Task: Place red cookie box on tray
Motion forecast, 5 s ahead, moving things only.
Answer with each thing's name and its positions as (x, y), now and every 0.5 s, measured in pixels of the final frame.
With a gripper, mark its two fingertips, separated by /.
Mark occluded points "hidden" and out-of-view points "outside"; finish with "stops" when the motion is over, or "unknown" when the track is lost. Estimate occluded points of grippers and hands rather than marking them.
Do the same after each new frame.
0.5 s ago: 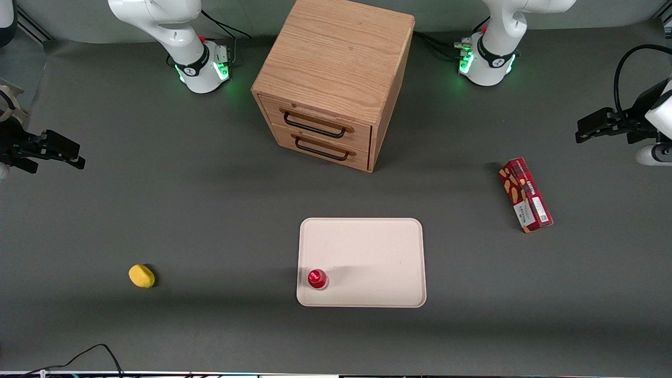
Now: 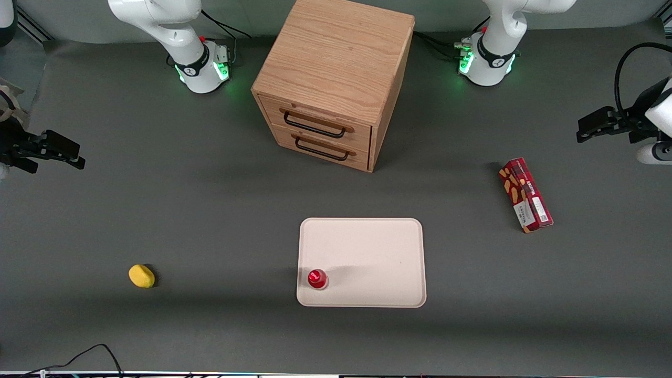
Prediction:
red cookie box: (526, 195) (526, 195) (526, 195) (526, 195) (525, 194) (524, 194) (539, 173) (574, 127) (545, 118) (462, 159) (421, 211)
gripper: (579, 139)/(628, 139) (554, 163)/(596, 163) (534, 183)/(566, 181) (522, 193)/(552, 189) (514, 202)/(540, 199) (521, 203)/(529, 202) (528, 190)/(535, 190) (571, 140)/(581, 140) (554, 122)/(565, 122) (428, 180)/(438, 178) (387, 225)/(395, 223)

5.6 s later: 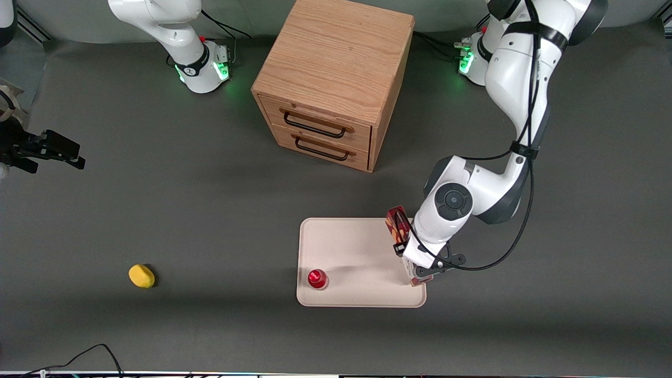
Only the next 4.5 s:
gripper: (407, 253)/(415, 251) (402, 254)/(409, 252) (402, 256)/(408, 254) (397, 261)/(412, 257) (394, 262)/(422, 253) (396, 236)/(428, 226) (433, 171)/(473, 162) (506, 136)/(549, 133) (562, 120)/(608, 121) (592, 115)/(643, 115)

